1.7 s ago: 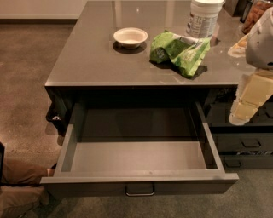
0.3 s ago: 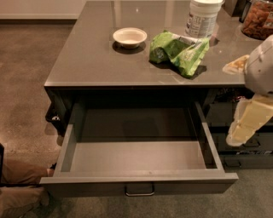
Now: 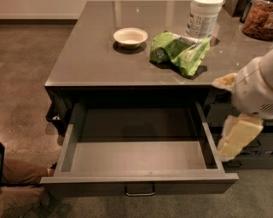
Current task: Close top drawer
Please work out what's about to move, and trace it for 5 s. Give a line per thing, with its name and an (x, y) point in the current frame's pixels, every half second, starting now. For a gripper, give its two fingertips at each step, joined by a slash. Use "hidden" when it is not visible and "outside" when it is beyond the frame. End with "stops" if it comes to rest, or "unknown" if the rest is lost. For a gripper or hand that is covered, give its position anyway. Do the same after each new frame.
dark gray drawer: (139, 150) (139, 150) (139, 150) (139, 150) (139, 150) (139, 150) (139, 150) (138, 149) (138, 141) (138, 132) (137, 128)
robot gripper: (213, 84)/(223, 158) (197, 107)/(201, 180) (186, 124)/(186, 196) (182, 133)/(181, 201) (180, 135)/(176, 198) (179, 135)/(173, 195) (176, 137)/(171, 190) (172, 139)/(170, 183) (167, 139)/(166, 166) (165, 131)/(161, 151) (168, 114)/(158, 151)

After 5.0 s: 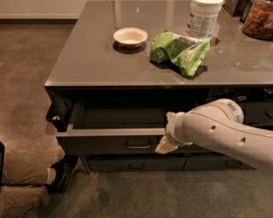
robot gripper: (168, 114)/(158, 151) (171, 124)/(165, 149) (175, 135)/(172, 146) (176, 144)/(175, 147) (171, 149)/(170, 152) (167, 150)/(166, 154) (165, 147)/(163, 151) (162, 143)/(160, 147) (160, 139)/(158, 142) (159, 136)/(157, 140) (160, 132)/(156, 148)

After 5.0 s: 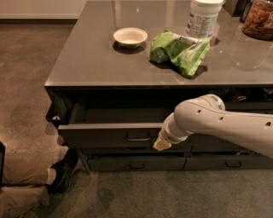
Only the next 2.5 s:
dark gray drawer: (137, 124) (137, 119) (137, 117) stops
robot gripper: (160, 132)/(156, 148) (165, 120)/(155, 156) (168, 115)/(156, 158) (163, 123)/(158, 148) (162, 124)/(158, 143) (165, 116)/(158, 151)

